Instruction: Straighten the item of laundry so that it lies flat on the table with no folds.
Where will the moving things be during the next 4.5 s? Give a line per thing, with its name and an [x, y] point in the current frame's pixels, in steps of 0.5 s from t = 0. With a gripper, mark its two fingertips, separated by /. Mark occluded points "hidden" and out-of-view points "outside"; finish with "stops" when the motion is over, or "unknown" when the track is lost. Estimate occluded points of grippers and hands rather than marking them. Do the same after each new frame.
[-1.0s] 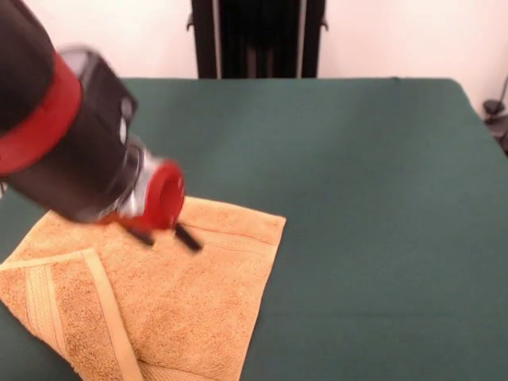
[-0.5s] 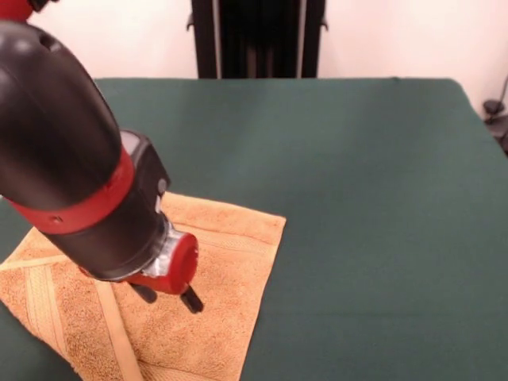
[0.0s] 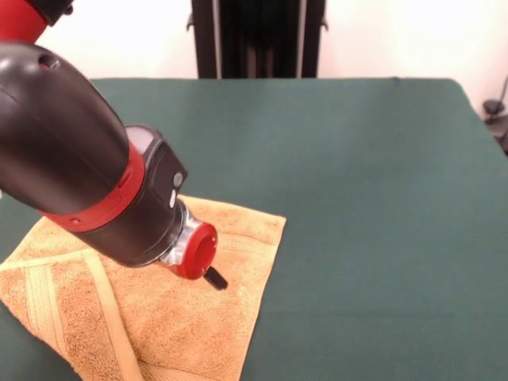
orange towel: [144, 284] [144, 284] [144, 284] [144, 284] [144, 284] [145, 285] [154, 287] [170, 289] [188, 281] [198, 270]
gripper: [217, 288]/[187, 279] [215, 251]/[186, 239] [208, 257]/[181, 245] [206, 271]/[180, 259] [205, 271]/[180, 260] [206, 271]/[182, 260] [200, 266]/[200, 266] [215, 269]/[215, 269] [228, 261]/[228, 261] [239, 247]/[239, 247]

